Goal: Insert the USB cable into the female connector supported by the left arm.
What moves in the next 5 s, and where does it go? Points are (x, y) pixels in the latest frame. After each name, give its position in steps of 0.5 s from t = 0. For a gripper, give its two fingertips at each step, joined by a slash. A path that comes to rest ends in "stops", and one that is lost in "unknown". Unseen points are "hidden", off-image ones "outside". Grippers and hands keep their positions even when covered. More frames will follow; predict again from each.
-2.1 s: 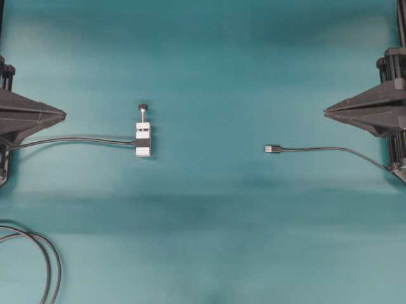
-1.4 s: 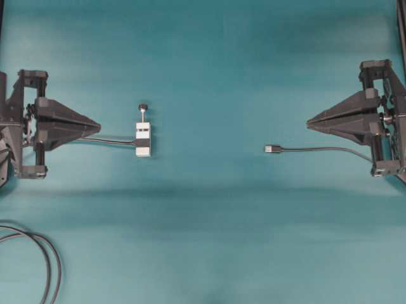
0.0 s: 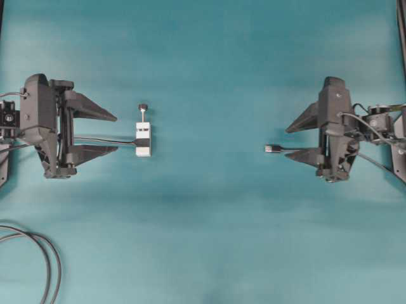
black USB cable plug: (273, 149) (273, 149) (273, 146) (273, 143) (273, 143) (274, 143) (271, 142) (251, 138) (217, 137) (189, 138) (176, 139)
robot's left gripper: (117, 115)/(118, 151) (117, 115)/(119, 151) (117, 114)/(119, 151) (117, 114)/(119, 151) (117, 114)/(119, 151) (116, 116)/(117, 152) (115, 116)/(117, 152) (118, 121)/(120, 155) (126, 121)/(129, 153) stops
robot's right gripper: (285, 159)/(286, 127) (280, 159)/(282, 131) (275, 159)/(277, 133) (277, 153)/(278, 141) (277, 154)/(279, 141) (279, 155)/(280, 144) (277, 153)/(277, 142) (252, 144)/(253, 132) (213, 144)/(214, 133) (187, 145)/(187, 133) (173, 146)/(173, 134)

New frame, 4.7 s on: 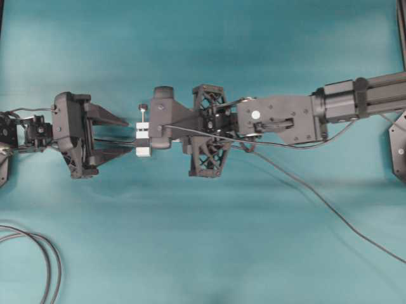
black USB cable plug: (180, 139) (174, 140) (167, 141) hidden hidden hidden hidden hidden hidden hidden hidden
robot's right gripper: (178, 146)/(178, 134) (169, 146)/(169, 135) (164, 149)/(164, 137) (155, 148)/(155, 136) (153, 147)/(153, 135) (153, 147)/(153, 136) (154, 148)/(154, 137) (152, 147)/(152, 136) (157, 149)/(157, 137) (153, 149)/(153, 138) (153, 149)/(153, 138)

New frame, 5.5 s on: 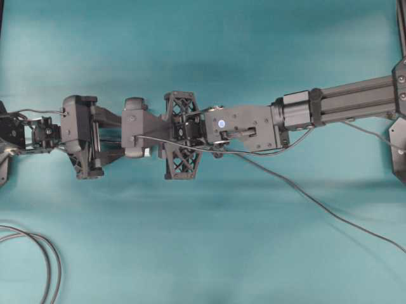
robot's left gripper: (131, 125)/(134, 152) (131, 125)/(133, 152) (131, 125)/(133, 152) (131, 125)/(133, 152) (131, 125)/(134, 152) (131, 124)/(134, 151) (131, 123)/(134, 150) (132, 122)/(135, 149) (134, 123)/(137, 150) (137, 123)/(140, 150) (141, 123)/(142, 150)

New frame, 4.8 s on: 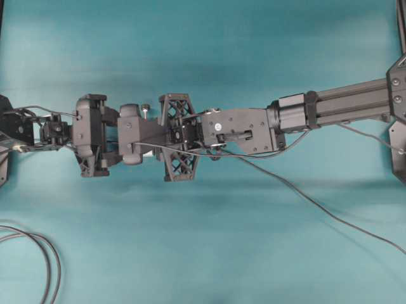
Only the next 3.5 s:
female USB connector in white clamp: (147, 136) (148, 135) (155, 135) (162, 134) stops
robot's left gripper: (139, 123)/(140, 150) (142, 123)/(143, 150) (146, 123)/(147, 151) (144, 116)/(146, 147) (125, 116)/(128, 149) (104, 106)/(108, 142) (83, 100)/(87, 139) (51, 83)/(57, 128)
robot's right gripper: (149, 150)/(148, 139) (148, 150)/(147, 139) (149, 149)/(148, 138) (158, 147)/(157, 135) (173, 160)/(171, 126) (219, 148)/(218, 112) (245, 148)/(244, 110) (257, 157)/(252, 117)

